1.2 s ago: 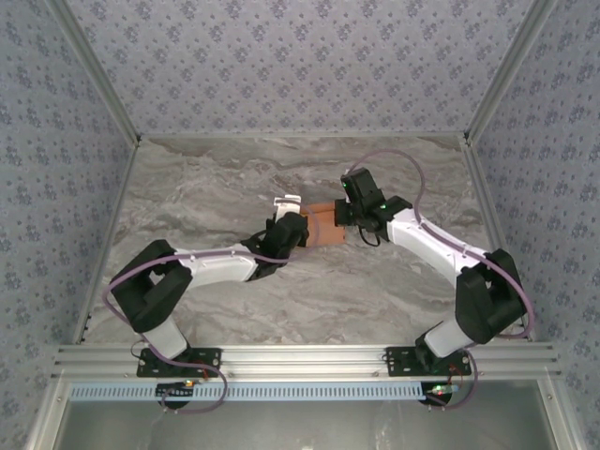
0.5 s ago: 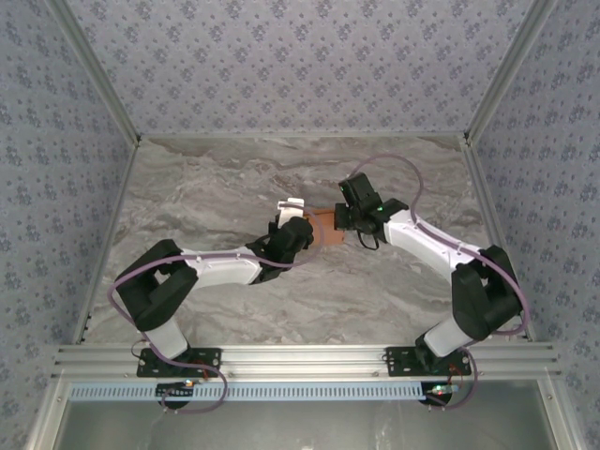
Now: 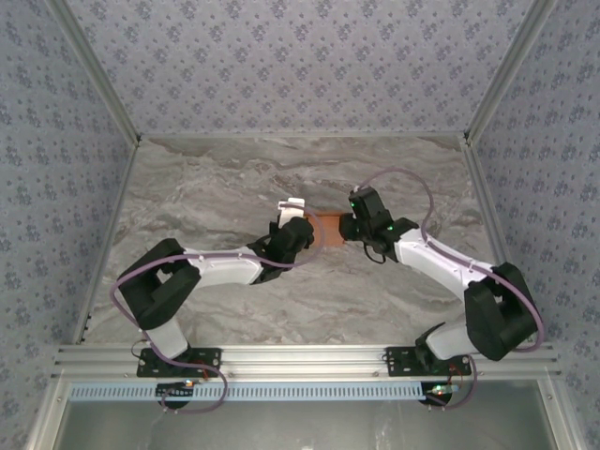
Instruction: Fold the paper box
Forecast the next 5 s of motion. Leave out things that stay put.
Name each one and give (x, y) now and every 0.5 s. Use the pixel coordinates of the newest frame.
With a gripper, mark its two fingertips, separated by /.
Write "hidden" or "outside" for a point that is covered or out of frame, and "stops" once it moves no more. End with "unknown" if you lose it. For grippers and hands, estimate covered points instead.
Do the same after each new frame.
orange paper box: (318, 231) (319, 229) (318, 229) (317, 226) (316, 223) (317, 220) (318, 217) (318, 217) (318, 217) (317, 219) (313, 225)
robot's left gripper: (291, 217)/(300, 218) (291, 215)/(300, 216) (292, 216)/(301, 217) (287, 215)/(302, 217) (273, 206)/(302, 210) (278, 207)/(300, 205) stops
robot's right gripper: (344, 223)/(352, 223) (337, 223)/(357, 212) (332, 235)/(338, 208) (332, 229)/(332, 214) (329, 223)/(330, 210) (329, 223)/(330, 209) (337, 223)/(342, 202) (338, 241)/(340, 230) (334, 223)/(336, 206) (342, 227)/(343, 211) (323, 226)/(324, 201)

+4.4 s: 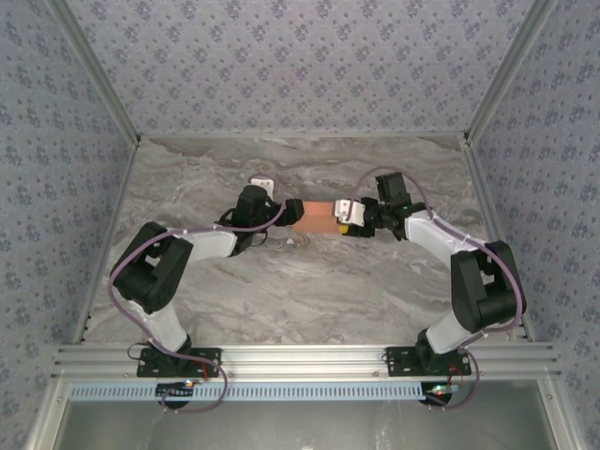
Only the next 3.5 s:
orange paper box: (318, 217) (314, 224) (311, 230) (308, 236) (308, 243) stops
robot's left gripper: (276, 206)/(299, 204) (275, 206)/(298, 205) (264, 209)/(288, 208) (198, 201)/(228, 191) (165, 216)/(201, 215) (174, 222)/(206, 221) (172, 217)/(204, 215) (172, 217)/(204, 215)
robot's right gripper: (340, 227)/(341, 212) (325, 224)/(327, 199) (321, 227)/(321, 208) (319, 256)/(319, 222) (355, 204)/(386, 183) (407, 212)/(442, 214) (403, 215)/(435, 218) (400, 214)/(432, 216)

